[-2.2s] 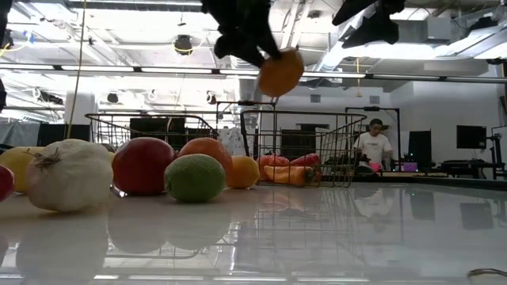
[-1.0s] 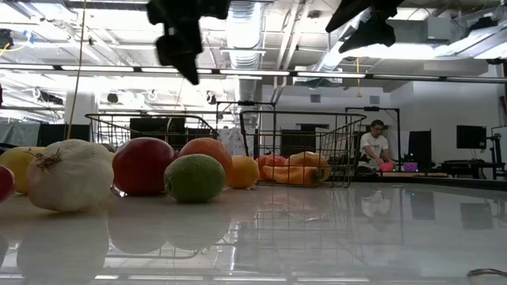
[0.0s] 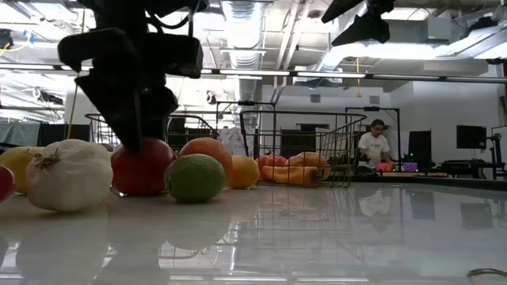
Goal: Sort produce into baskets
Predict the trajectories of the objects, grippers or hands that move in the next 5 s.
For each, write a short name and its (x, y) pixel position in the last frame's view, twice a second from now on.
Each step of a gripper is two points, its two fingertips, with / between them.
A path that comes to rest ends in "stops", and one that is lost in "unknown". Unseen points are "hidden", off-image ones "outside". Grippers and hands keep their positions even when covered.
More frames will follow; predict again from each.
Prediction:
red apple: (143, 166) (147, 166) (169, 110) (182, 81) (161, 145) hidden hidden hidden hidden hidden (185, 165)
red apple: hidden hidden hidden (151, 166) (151, 166) (151, 166) (145, 166) (159, 136) (179, 100) (174, 115) (153, 164)
robot's left gripper: (158, 159)/(138, 153) (158, 165)/(140, 162) (169, 126)/(162, 113) (174, 73)/(187, 69) (160, 96)/(175, 90) (159, 106)/(153, 88) (170, 145)/(160, 144) (139, 168)/(123, 170) (186, 117)/(187, 105) (164, 105)/(177, 105) (159, 97)/(172, 84)

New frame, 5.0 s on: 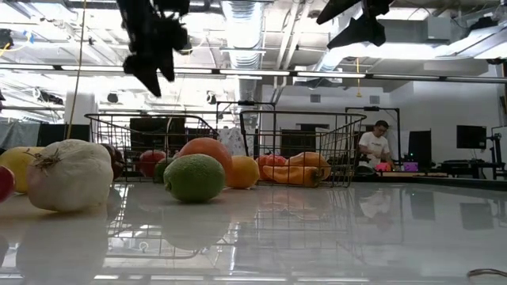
yellow lemon: (24, 169) (24, 169) (21, 169) (18, 166) (43, 139) (149, 92) (138, 144) (139, 166) (145, 167) stops
robot's left gripper: (159, 97)/(172, 84) (78, 103)/(85, 75) (23, 136)/(66, 120) (10, 178)/(42, 179) (44, 146)/(65, 138) (146, 96)/(162, 90) (141, 117)/(163, 112) (141, 91)/(143, 78) (101, 129)/(91, 123) (81, 161)/(68, 161) (78, 181)/(68, 185)

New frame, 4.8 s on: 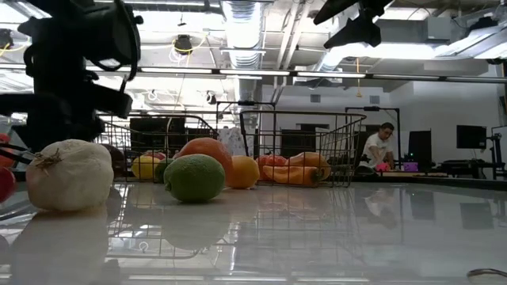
yellow lemon: hidden (121, 131) (157, 115) (152, 164) (149, 167) (149, 167) (149, 167) hidden hidden hidden hidden
red chili pepper: (2, 184) (2, 184) (2, 184) (2, 184) (2, 184) (2, 184) (7, 179) (57, 147) (191, 95) (272, 94) (277, 154)
white garlic bulb: (70, 175) (70, 175) (70, 175) (70, 175) (70, 175) (70, 175) (82, 175) (134, 176) (144, 176) (147, 176) (148, 177)
robot's left gripper: (73, 182)/(59, 185) (110, 149)/(104, 145) (153, 106)/(166, 102) (153, 112)/(166, 100) (94, 66)/(47, 20) outside outside (22, 165)/outside (192, 105)/(193, 102) (277, 100)/(285, 97) (279, 108)/(292, 99)
robot's right gripper: (316, 24)/(326, 48) (316, 24)/(327, 48) (313, 18)/(323, 43) (314, 13)/(323, 40) (314, 18)/(325, 44) (315, 22)/(325, 46) (320, 23)/(329, 48) (321, 21)/(328, 46) (321, 18)/(329, 46) (324, 18)/(336, 47) (349, 10)/(361, 38)

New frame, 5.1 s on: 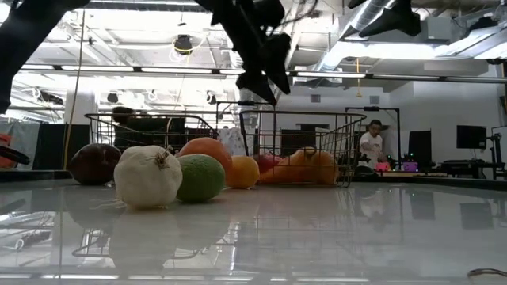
orange: (205, 164) (205, 164) (205, 164) (205, 164) (205, 164) (205, 164) (220, 137) (236, 109) (244, 87) (203, 114) (162, 141)
robot's left gripper: (277, 104)/(289, 94) (291, 78)/(298, 64) (233, 101)/(244, 83) (215, 103)/(231, 94) (205, 116)/(222, 105) (215, 134)/(236, 125) (205, 162)/(219, 160) (204, 142)/(218, 135) (251, 88)/(268, 71) (208, 94)/(225, 87) (157, 105)/(179, 103)
robot's right gripper: (350, 9)/(361, 38) (356, 18)/(361, 49) (374, 13)/(376, 45) (372, 19)/(375, 51) (374, 17)/(376, 50) (373, 18)/(375, 50) (372, 20)/(376, 52) (372, 20)/(376, 52) (371, 19)/(375, 51) (368, 23)/(375, 54) (364, 30)/(374, 58)

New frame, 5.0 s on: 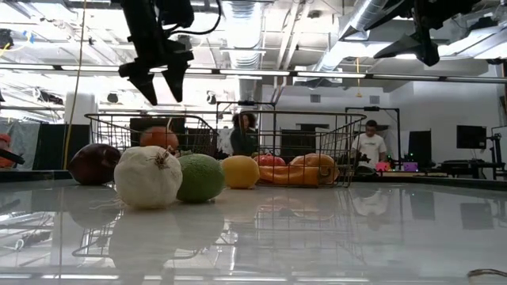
white garlic bulb: (148, 177) (148, 177) (148, 177) (128, 177) (98, 177) stops
orange: (159, 142) (175, 160) (173, 161) (173, 161) hidden hidden (176, 161) stops
green lime: (195, 178) (195, 178) (195, 178) (190, 178) (182, 176) (179, 174) (176, 171) stops
robot's left gripper: (157, 105)/(179, 103) (166, 93)/(174, 82) (185, 95)/(202, 53) (185, 178)/(214, 165) (171, 176)/(182, 174) (165, 104)/(175, 107) (148, 106)/(163, 110) (112, 79)/(124, 63) outside outside outside
robot's right gripper: (364, 30)/(374, 58) (365, 30)/(373, 58) (356, 32)/(363, 59) (352, 37)/(357, 65) (350, 32)/(355, 62) (349, 31)/(354, 61) (344, 27)/(351, 58) stops

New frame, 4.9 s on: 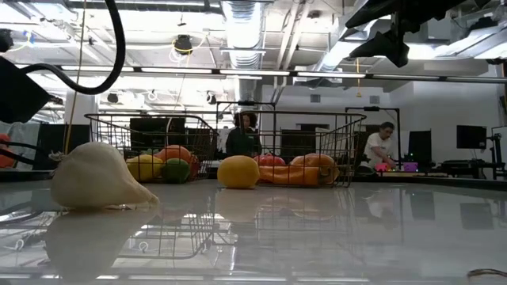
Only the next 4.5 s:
small dark purple vegetable: hidden hidden hidden (212, 85) (247, 101) (274, 178) stops
golden yellow lemon: (238, 172) (238, 172) (238, 172) (238, 172) (238, 172) (238, 172) (238, 172) (237, 172) (236, 172) (211, 172)
robot's left gripper: outside outside (141, 106)/(147, 102) (257, 96)/(260, 91) (266, 105)/(274, 95) (237, 93)/(237, 83) (231, 122)/(242, 116) (239, 136)/(263, 134) (239, 175)/(263, 179) (231, 181)/(249, 186)
robot's right gripper: (347, 28)/(350, 56) (347, 27)/(350, 56) (343, 19)/(347, 50) (334, 28)/(343, 58) (319, 28)/(331, 59) (318, 29)/(332, 58) (318, 23)/(329, 54) (323, 9)/(329, 46) (325, 1)/(330, 40) (326, 0)/(330, 39)

